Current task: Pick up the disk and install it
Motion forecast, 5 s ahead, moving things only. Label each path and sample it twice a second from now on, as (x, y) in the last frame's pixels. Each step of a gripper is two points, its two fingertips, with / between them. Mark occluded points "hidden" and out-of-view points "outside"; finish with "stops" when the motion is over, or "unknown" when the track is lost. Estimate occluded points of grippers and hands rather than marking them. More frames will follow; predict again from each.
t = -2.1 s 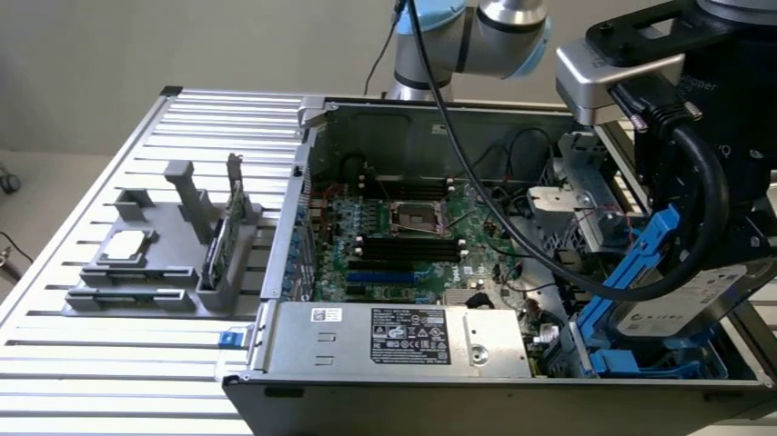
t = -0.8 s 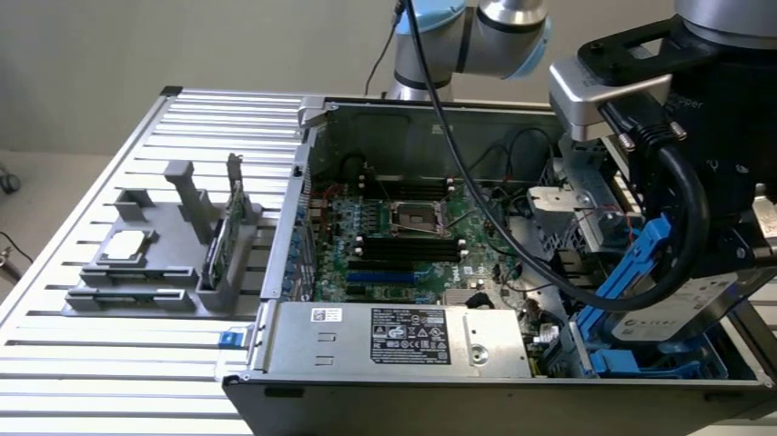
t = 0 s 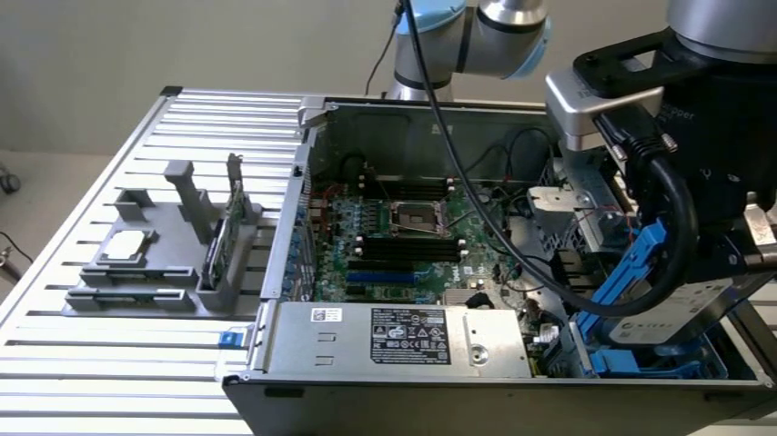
hard disk in blue caddy: (676, 297) (674, 299) (671, 302) (668, 306) (665, 309) (662, 312) (659, 316) (656, 319) (654, 321) stops
gripper: (651, 257)/(666, 281) (648, 259)/(663, 283) (644, 263)/(659, 287) (640, 266)/(655, 290) (638, 270)/(651, 294) (634, 273)/(648, 297) (632, 276)/(645, 300) (629, 280)/(642, 303) (626, 283)/(639, 307) (624, 287)/(636, 311) (621, 291)/(633, 315)

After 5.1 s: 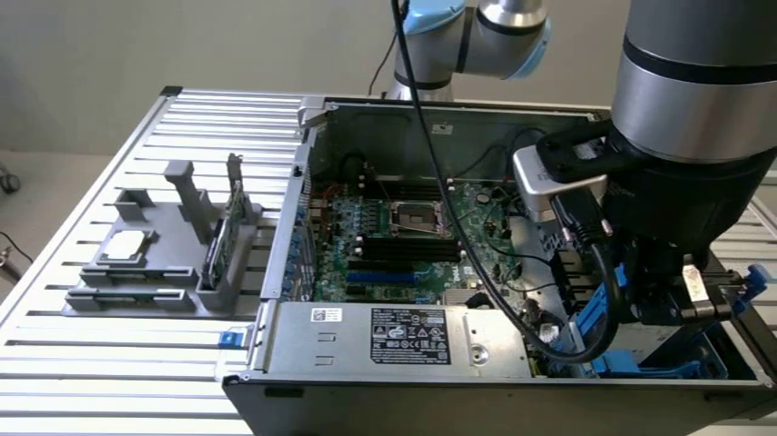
hard disk in blue caddy: (651, 326) (649, 329) (647, 333) (644, 336) (642, 339) (640, 341) stops
gripper: (621, 292)/(633, 316) (619, 297)/(631, 320) (617, 301)/(629, 324) (616, 305)/(627, 329) (614, 310)/(625, 334) (612, 315)/(623, 338) (610, 318)/(621, 342) (608, 316)/(622, 346) (615, 309)/(629, 339) (623, 300)/(638, 330) (631, 292)/(648, 322)

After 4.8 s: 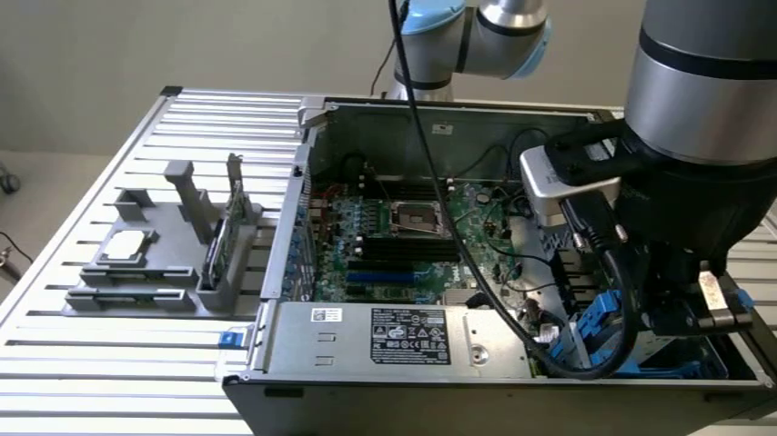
hard disk in blue caddy: (636, 344) (636, 344) (636, 345) (635, 346) (632, 349) (630, 351) (627, 353) stops
gripper: (629, 293)/(646, 324) (631, 292)/(648, 323) (628, 296)/(645, 326) (624, 301)/(640, 332) (624, 302)/(639, 331) (624, 303)/(638, 331) (624, 303)/(638, 331) (621, 295)/(643, 337) (626, 289)/(649, 332) (639, 275)/(664, 319) (648, 266)/(676, 311)

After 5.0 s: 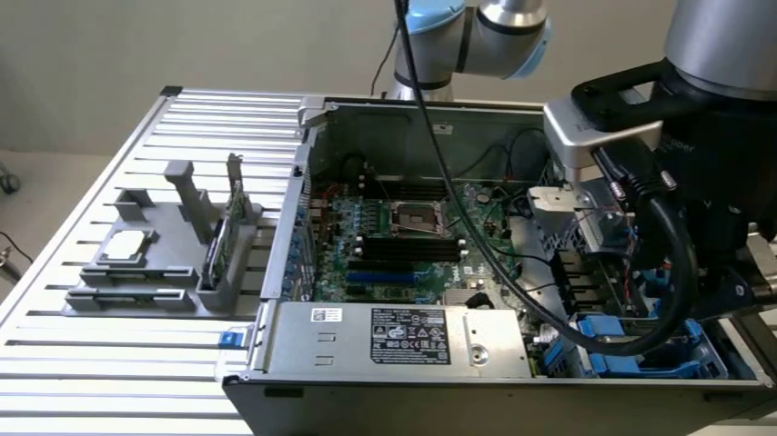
gripper: (648, 266)/(676, 311) (653, 263)/(681, 308) (658, 260)/(688, 305) (667, 257)/(698, 302) (676, 258)/(706, 300) (688, 270)/(698, 285) (691, 274)/(691, 275) stops

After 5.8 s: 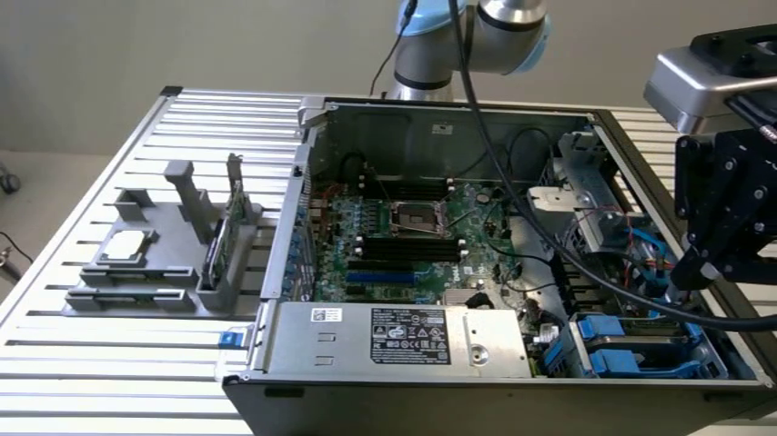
gripper: (688, 283)/(688, 283) (681, 289)/(681, 290) (674, 296)/(674, 296) (668, 301)/(668, 302) (667, 306)/(667, 307) (666, 311)/(666, 311) (662, 312)/(663, 313) (659, 315)/(659, 315) (654, 318)/(654, 318) (648, 318)/(648, 318) (641, 317)/(641, 318)

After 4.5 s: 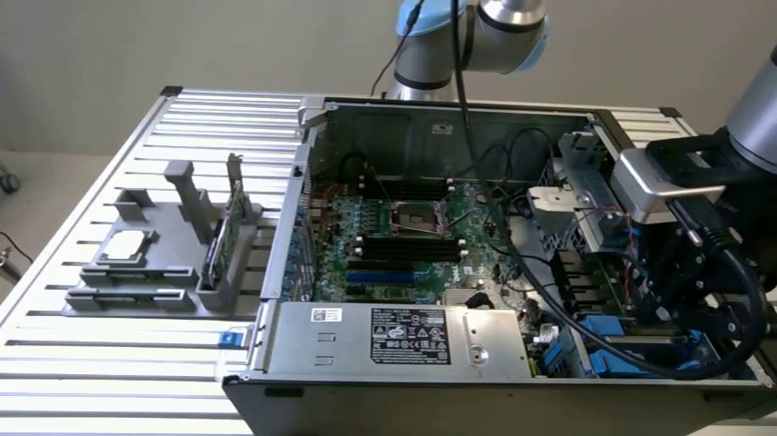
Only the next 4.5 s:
gripper: (648, 318)/(648, 318) (641, 317)/(641, 318) (635, 320)/(636, 321) (634, 324)/(634, 324) (636, 320)/(636, 320) (647, 308)/(647, 309) (657, 299)/(658, 299) (662, 296)/(662, 296) stops

